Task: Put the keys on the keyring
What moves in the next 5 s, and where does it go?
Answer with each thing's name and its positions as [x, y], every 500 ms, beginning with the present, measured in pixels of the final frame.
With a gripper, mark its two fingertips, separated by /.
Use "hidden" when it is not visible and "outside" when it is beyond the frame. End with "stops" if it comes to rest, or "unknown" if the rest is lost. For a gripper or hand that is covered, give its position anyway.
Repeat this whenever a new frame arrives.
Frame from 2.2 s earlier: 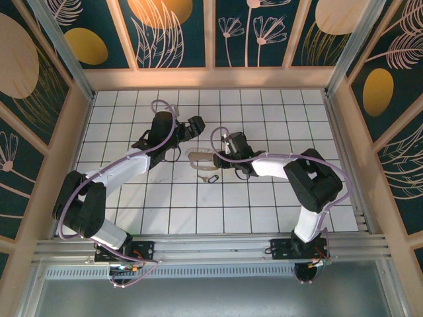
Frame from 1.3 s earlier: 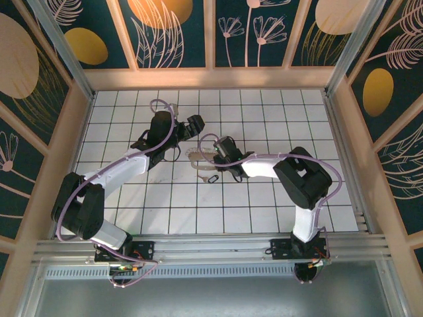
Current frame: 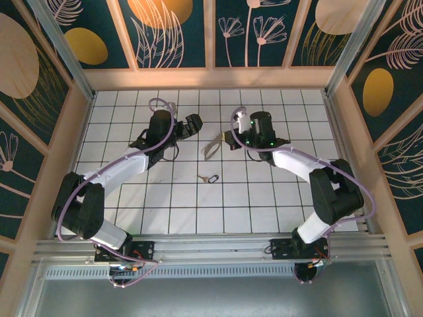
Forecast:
metal key organizer with rings: [212, 147] [217, 146] [221, 143] [223, 133] [223, 136] [225, 136] [228, 134] [227, 134] [225, 134] stops
robot's left gripper: [180, 127]/[198, 119] [187, 125]/[204, 121] [201, 116]/[210, 117] [212, 110]/[217, 112] [219, 112]/[223, 115] [214, 112]/[224, 116] [218, 112]/[222, 116] [220, 114]/[224, 117] stops
robot's right gripper: [224, 134]/[224, 134] [223, 134]/[223, 134] [226, 127]/[226, 127] [226, 118]/[226, 118] [227, 120]/[227, 120] [230, 118]/[230, 118] [230, 117]/[230, 117] [227, 116]/[227, 116] [225, 116]/[225, 116] stops

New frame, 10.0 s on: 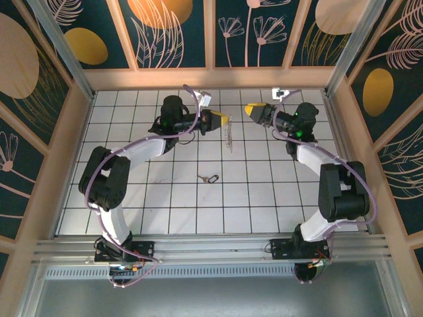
metal key organizer with rings: [229, 135] [229, 134] [230, 134] [230, 134] [228, 139] [227, 138] [227, 138] [232, 137] [236, 132] [232, 129] [228, 125]
robot's left gripper: [227, 118]/[227, 118] [225, 109]/[225, 109] [228, 107]/[228, 107] [229, 118]/[229, 118] [229, 121]/[229, 121] [229, 122]/[229, 122] [229, 122]/[229, 122] [229, 121]/[229, 121] [222, 102]/[225, 106] [215, 97]/[218, 101] [215, 98]/[217, 102]
robot's right gripper: [246, 107]/[248, 106] [252, 109]/[255, 109] [251, 115]/[254, 114] [244, 119]/[247, 115] [235, 123]/[236, 118] [233, 121]/[234, 117] [232, 121]/[233, 118] [233, 120]/[233, 120] [241, 114]/[241, 114] [243, 105]/[243, 105] [232, 103]/[232, 103]

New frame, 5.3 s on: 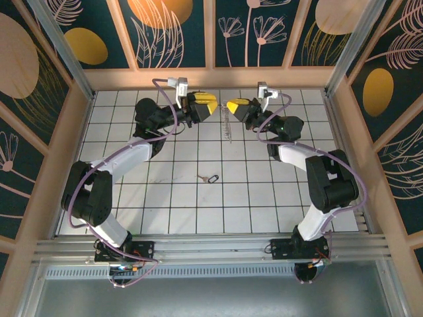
metal key organizer with rings: [226, 124] [223, 123] [218, 123] [221, 124] [223, 125] [221, 124] [226, 127] [226, 129] [226, 133] stops
robot's left gripper: [215, 98]/[216, 103] [218, 102]/[218, 107] [219, 102]/[219, 106] [220, 102]/[220, 105] [221, 103]/[221, 104] [223, 103]/[223, 103] [226, 110]/[226, 110] [219, 108]/[219, 108] [222, 113]/[222, 113] [225, 116]/[225, 116] [230, 113]/[230, 114]
robot's right gripper: [229, 103]/[229, 103] [228, 103]/[228, 103] [226, 103]/[226, 103] [225, 104]/[225, 104] [225, 104]/[225, 104] [226, 103]/[226, 103] [250, 102]/[251, 98] [257, 113]/[264, 112] [256, 126]/[267, 130] [252, 129]/[264, 133] [248, 128]/[259, 125]

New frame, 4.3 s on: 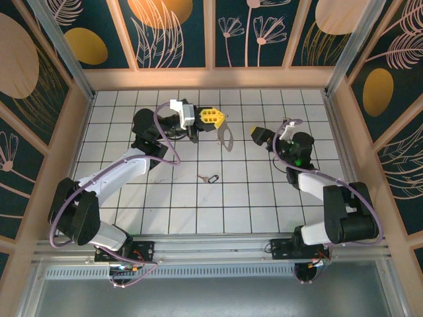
metal key organizer with rings: [225, 134] [223, 133] [228, 137] [232, 141] [232, 139] [231, 143] [231, 142] [232, 142] stops
robot's left gripper: [224, 116]/[224, 116] [228, 113]/[228, 113] [231, 120]/[231, 120] [233, 123]/[233, 123] [234, 124]/[234, 124] [234, 125]/[234, 125] [233, 125]/[233, 125] [234, 122]/[234, 127] [234, 120]/[234, 126] [236, 118]/[235, 123] [236, 119]/[236, 122]
robot's right gripper: [253, 128]/[265, 133] [249, 130]/[261, 132] [248, 127]/[256, 117] [246, 129]/[249, 121] [238, 129]/[239, 121] [234, 126]/[234, 124] [234, 125]/[234, 125] [238, 124]/[238, 124] [238, 121]/[238, 121] [239, 119]/[239, 119] [239, 117]/[239, 117]

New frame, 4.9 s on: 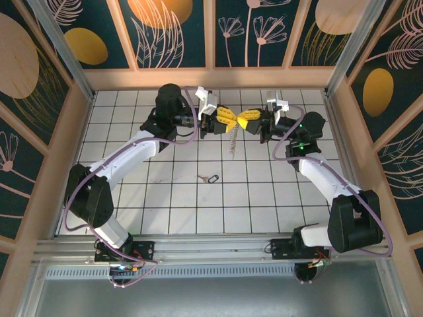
metal key organizer with rings: [233, 140] [231, 137] [229, 135] [224, 137] [218, 137] [215, 130] [209, 124] [205, 120] stops
robot's left gripper: [236, 119]/[236, 123] [236, 120]/[236, 120] [229, 119]/[229, 119] [224, 120]/[224, 120] [220, 121]/[220, 121] [215, 116]/[215, 116] [203, 106]/[203, 106] stops
robot's right gripper: [239, 117]/[239, 117] [239, 118]/[240, 113] [257, 119]/[264, 111] [252, 135]/[260, 130] [231, 148]/[240, 144] [219, 168]/[230, 166] [209, 178]/[219, 173] [207, 180]/[214, 174] [206, 182]/[213, 176] [206, 182]/[210, 178] [216, 176]/[216, 176]

